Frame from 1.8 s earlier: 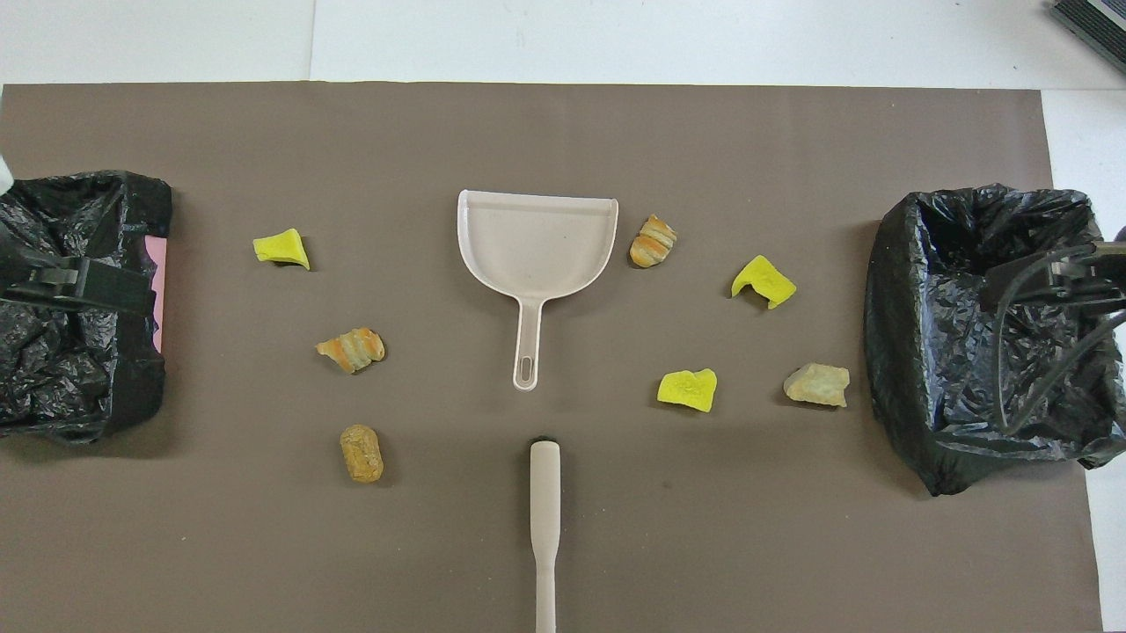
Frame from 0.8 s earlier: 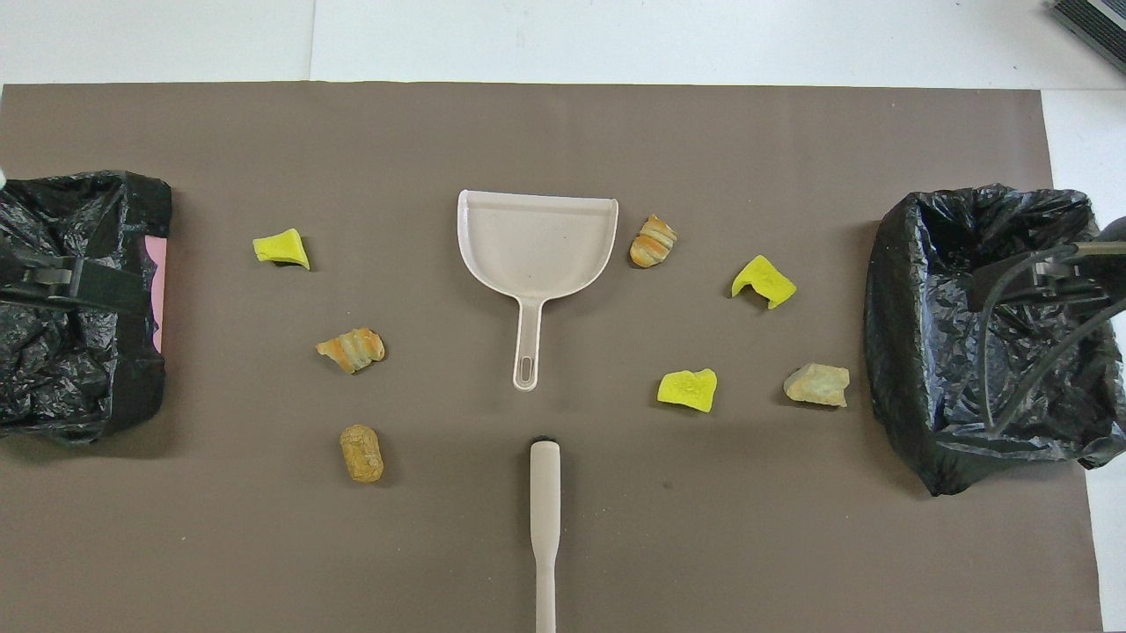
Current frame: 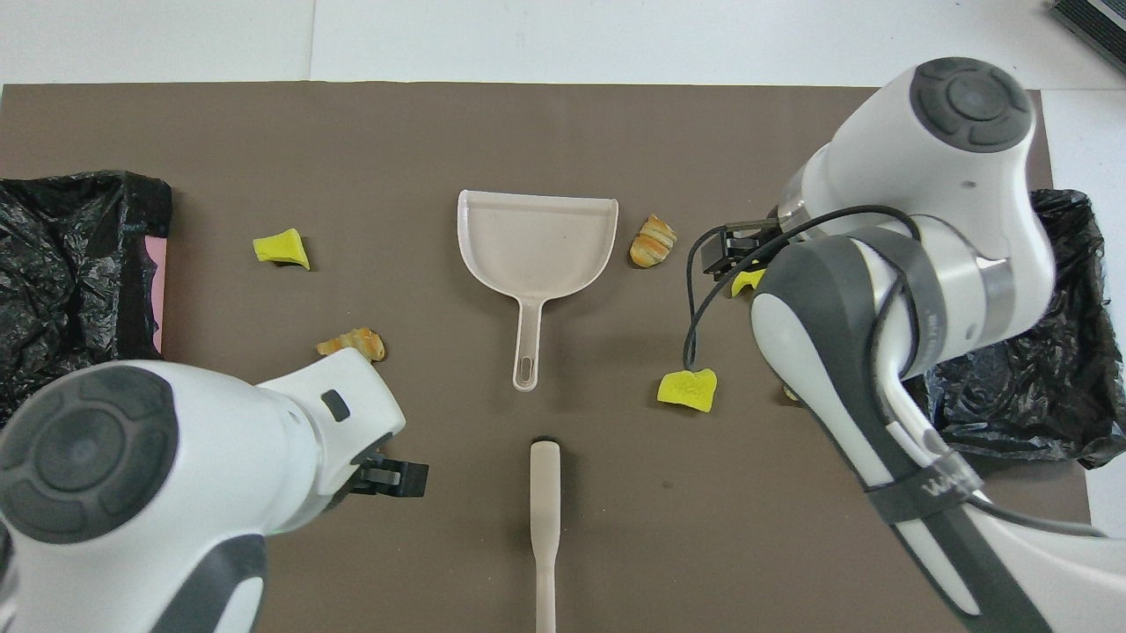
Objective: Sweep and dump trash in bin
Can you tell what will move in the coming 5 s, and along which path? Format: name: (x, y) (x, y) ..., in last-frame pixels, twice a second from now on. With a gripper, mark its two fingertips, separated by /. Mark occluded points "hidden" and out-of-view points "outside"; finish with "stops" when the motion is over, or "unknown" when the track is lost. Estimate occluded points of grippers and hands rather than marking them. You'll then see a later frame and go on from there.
beige dustpan: (537, 264) (537, 264) (537, 264) (540, 264) (546, 263) (545, 262) (569, 242) (577, 279) (583, 315) (588, 357) (578, 384)
beige hand brush: (545, 542) (545, 542) (545, 542) (545, 542) (545, 542) (549, 543) (465, 497) (333, 393) (252, 325) (212, 285) (227, 297)
small yellow wedge scrap: (281, 248) (281, 248) (281, 248) (281, 248) (281, 248) (281, 248) (281, 248) (281, 248) (281, 248) (281, 248) (308, 254)
robot's left gripper: (405, 474)/(317, 460) (502, 549)/(423, 537) (568, 605)/(498, 591) (574, 613)/(510, 602) (564, 616)/(530, 611) (547, 618)/(528, 616) (468, 566)/(448, 566) (335, 458)/(314, 456) (196, 344)/(174, 339) (184, 325)/(164, 319) (209, 357)/(191, 349)
robot's right gripper: (793, 267)/(718, 271) (654, 293)/(584, 287) (579, 318)/(512, 309) (558, 332)/(519, 327) (548, 326)/(526, 322) (548, 326)/(527, 323) (614, 295)/(591, 300) (652, 309)/(636, 327) (672, 338)/(667, 361) (671, 362)/(669, 386) (644, 372)/(644, 395)

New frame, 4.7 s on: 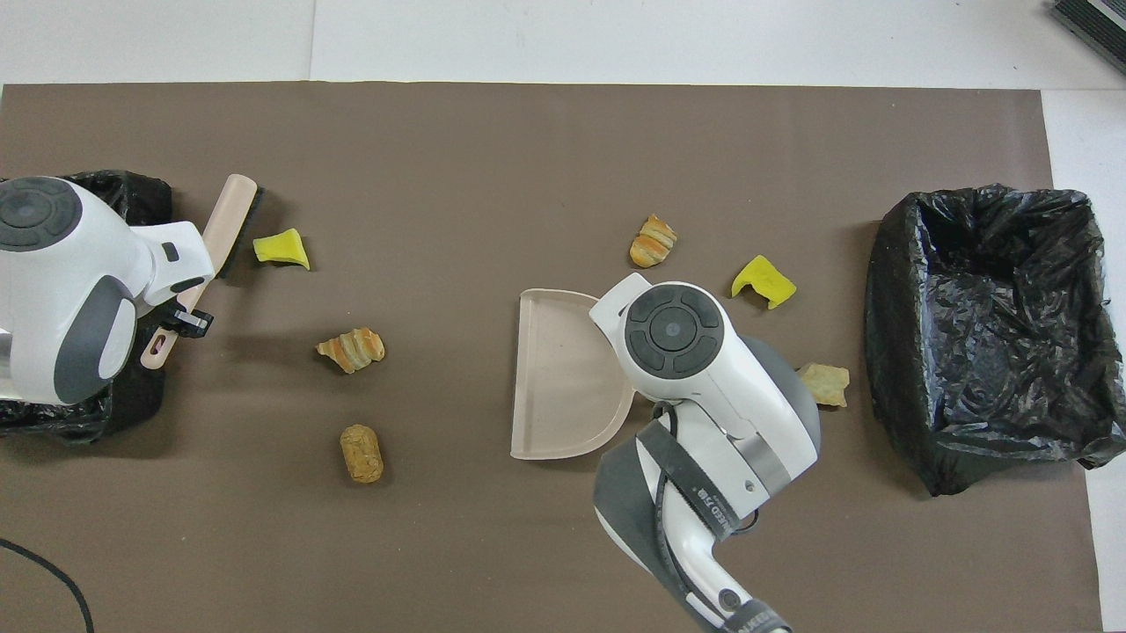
beige dustpan: (589, 376) (569, 390) (568, 390) (568, 390) (568, 390) (566, 393) (564, 398) (561, 405) stops
beige hand brush: (199, 271) (248, 317) (295, 349) (396, 401) (445, 415) (391, 439) (325, 475) (314, 491) (369, 465) (420, 446) (472, 452)
small yellow wedge scrap: (281, 248) (328, 258) (377, 292) (479, 342) (535, 363) (543, 369) (539, 373) (535, 381) (529, 388) (528, 389) hidden
croissant piece: (352, 350) (352, 350) (363, 351) (454, 388) (505, 404) (514, 410) (514, 416) (512, 425) (507, 433) (507, 434) (536, 439)
brown oblong nugget: (361, 454) (361, 454) (361, 454) (361, 454) hidden hidden (362, 454) (363, 454) (399, 438) (451, 417) (503, 411)
robot's left gripper: (184, 339)/(165, 332) (231, 377)/(215, 368) (292, 422)/(278, 412) (377, 457)/(363, 446) (443, 476)/(426, 468) (403, 488)/(382, 488) (343, 539)/(321, 546) (358, 529)/(338, 540) (406, 502)/(387, 510) (470, 500)/(451, 504) (516, 511)/(497, 513)
robot's right gripper: (661, 368)/(660, 391) (643, 372)/(643, 395) (644, 373)/(644, 396) (644, 374)/(644, 396) (644, 374)/(644, 397) (645, 374)/(645, 396) (641, 372)/(644, 395) (637, 378)/(641, 400) (631, 383)/(635, 406) stops

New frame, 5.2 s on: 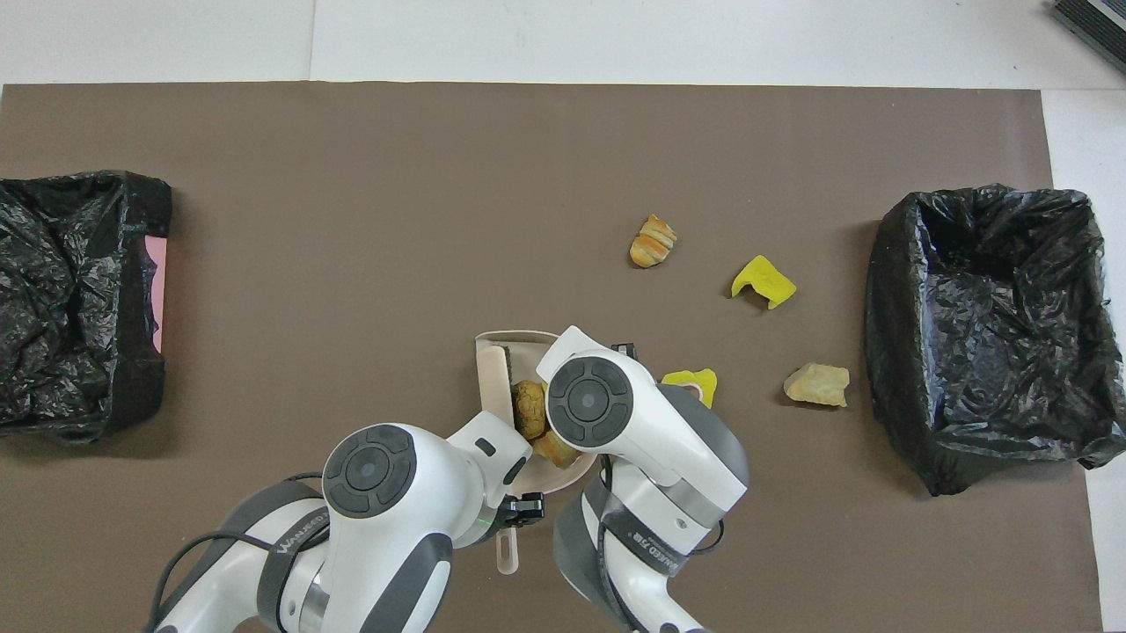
beige dustpan: (558, 408) (575, 389) (605, 365) (697, 336) (805, 303) (997, 295) (1058, 292) (1110, 302) (1124, 360) (1124, 355) (1124, 338)
beige hand brush: (500, 459) (464, 452) (453, 470) (482, 518) (518, 567) (529, 581) (535, 578) stops
small yellow wedge scrap: hidden (579, 376) (610, 353) (701, 322) (807, 289) (1001, 283) (1064, 280) (1117, 290) (1115, 348) (1109, 350) (1065, 332)
croissant piece: (556, 443) (576, 423) (610, 402) (698, 374) (803, 343) (990, 340) (1050, 336) (1101, 345) (1074, 406) (989, 406) (991, 407)
brown oblong nugget: (530, 410) (547, 387) (577, 365) (665, 335) (769, 301) (960, 295) (1020, 292) (1072, 300) (1053, 359) (966, 367) (965, 366)
robot's left gripper: (517, 514)/(497, 516) (466, 503)/(446, 504) (478, 567)/(457, 568) outside outside outside (562, 619)/(493, 616) (503, 452)/(429, 447) (330, 324)/(244, 311) (181, 298)/(77, 280) (159, 285)/(53, 268)
robot's right gripper: (636, 386)/(638, 408) (664, 360)/(666, 383) (717, 326)/(720, 351) (810, 291)/(814, 316) (953, 268)/(957, 294) (1117, 275)/(1121, 302) outside outside outside outside outside

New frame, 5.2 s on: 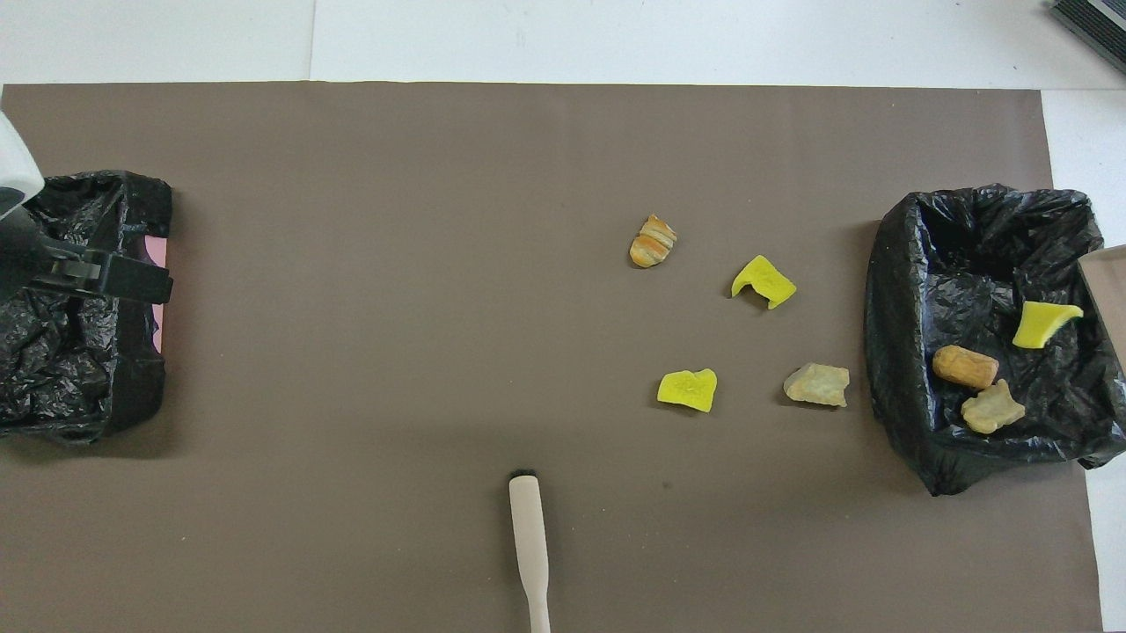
beige dustpan: (1124, 331) (1076, 334) (930, 334) (802, 315) (725, 292) (661, 275) (599, 275) (549, 268) (538, 265) stops
robot's left gripper: (159, 286)/(53, 269) (167, 299)/(61, 280) (158, 299)/(52, 282) (155, 301)/(49, 284) (154, 302)/(48, 285) (153, 302)/(46, 286) (152, 306)/(45, 289) (148, 307)/(41, 292) (160, 303)/(56, 287) (312, 279)/(223, 261) (462, 295)/(386, 283)
robot's right gripper: outside outside (1022, 318)/(1024, 345) (898, 327)/(892, 351) (815, 342)/(799, 360) (719, 352)/(698, 361) (601, 351)/(579, 353) (550, 332)/(520, 330) (573, 360)/(505, 364) (589, 464)/(517, 476) (591, 559)/(521, 576)

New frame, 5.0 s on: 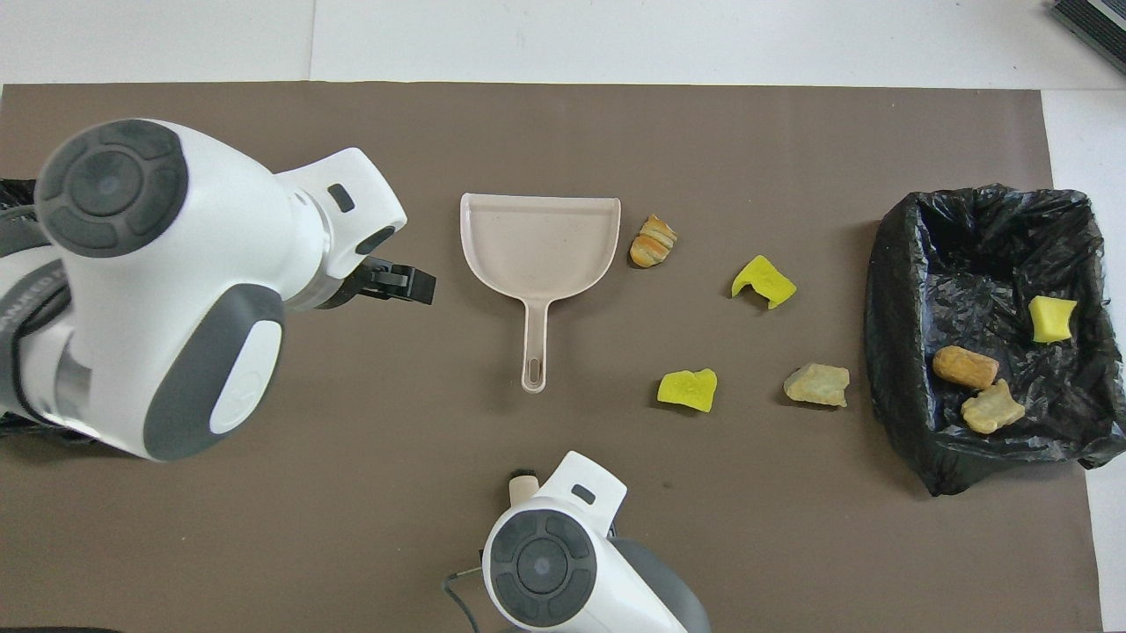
beige dustpan: (538, 265) (538, 265) (538, 265) (537, 265) (519, 253) (492, 254) (482, 281) (479, 296) (485, 336) (487, 351) (490, 356)
beige hand brush: (533, 571) (533, 571) (533, 571) (533, 572) (539, 568) (576, 527) (663, 454) (713, 428) (823, 446) (856, 465) (795, 447)
pale beige chunk: (818, 383) (818, 383) (818, 383) (818, 383) (818, 383) (818, 383) (818, 383) (818, 383) (818, 383) (818, 383) (762, 372)
robot's left gripper: (463, 295)/(387, 283) (546, 310)/(478, 307) (565, 333)/(503, 332) (542, 331)/(520, 330) (512, 322)/(491, 318) (442, 328)/(423, 314) (401, 331)/(391, 311) (403, 352)/(399, 330) (402, 366)/(399, 344) (405, 373)/(403, 351) (408, 376)/(406, 354)
robot's right gripper: (592, 560)/(521, 577) (585, 605)/(524, 620) (576, 610)/(525, 622) (565, 616)/(529, 626) (559, 612)/(542, 616) (592, 556)/(574, 557) (699, 469)/(680, 466) (806, 451)/(786, 447) (852, 493)/(832, 488) (858, 495)/(839, 491) (805, 462)/(786, 460)

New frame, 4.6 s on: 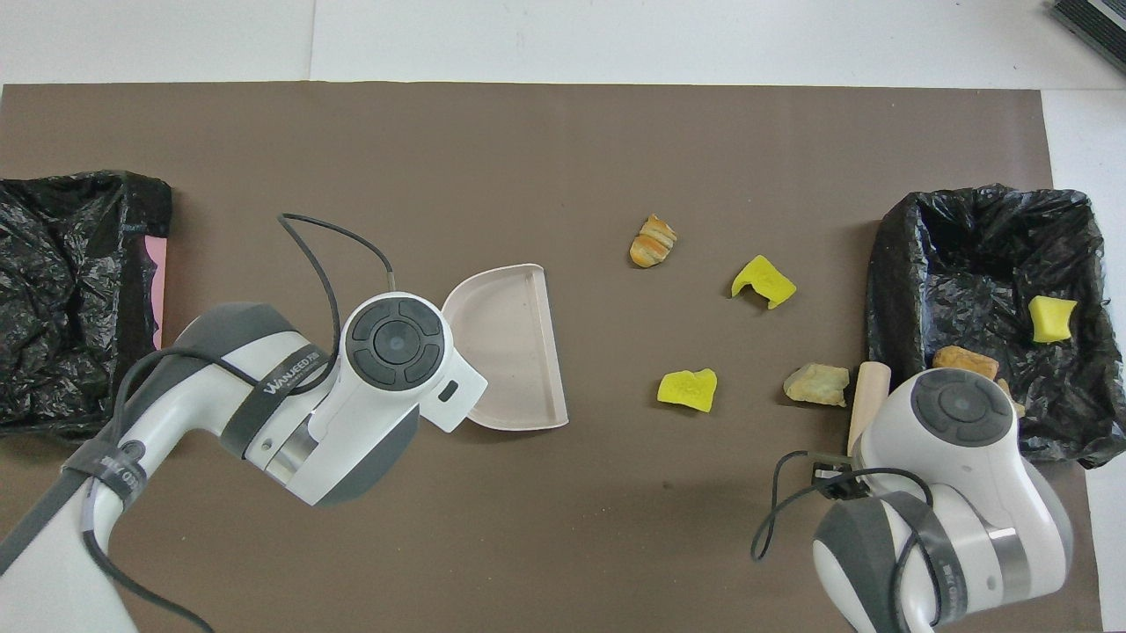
beige dustpan: (487, 352) (491, 358) (493, 360) (493, 360) (493, 360) (494, 355) (474, 320) (463, 287) (461, 293) (461, 296) (460, 303)
beige hand brush: (857, 469) (772, 439) (666, 432) (582, 421) (634, 378) (749, 333) (847, 298) (789, 307) (710, 317) (656, 334) (583, 365)
orange striped bread piece: (653, 241) (653, 241) (653, 241) (653, 241) (653, 241) (653, 241) (653, 241) (653, 241) (634, 246) (590, 260) (525, 288)
arched yellow scrap: (764, 281) (764, 281) (764, 281) (764, 281) hidden (764, 281) (764, 281) (732, 275) (660, 282) (610, 298) (539, 328)
broad yellow scrap: (688, 389) (671, 391) (620, 406) (553, 413) (538, 413) (542, 406) (527, 366) (513, 334) (510, 340) (510, 344) (491, 350)
pale beige chunk: (818, 383) (741, 367) (635, 367) (547, 362) (531, 359) (533, 351) (513, 313) (500, 283) (496, 289) (496, 293) (475, 299)
robot's left gripper: (407, 375)/(405, 354) (408, 376)/(406, 355) (408, 377)/(406, 355) (408, 377)/(406, 355) (409, 378)/(407, 357) (412, 379)/(409, 357) (391, 348)/(385, 327) (381, 315)/(375, 294) (378, 325)/(373, 304) (378, 328)/(372, 307) (375, 336)/(370, 315)
robot's right gripper: (847, 485)/(828, 482) (783, 458)/(764, 457) (681, 461)/(664, 462) (586, 453)/(568, 453) (643, 409)/(624, 408) (755, 359)/(736, 361) (869, 321)/(851, 327) (816, 322)/(800, 329) (720, 337)/(704, 342) (656, 360)/(640, 366) (575, 402)/(560, 408)

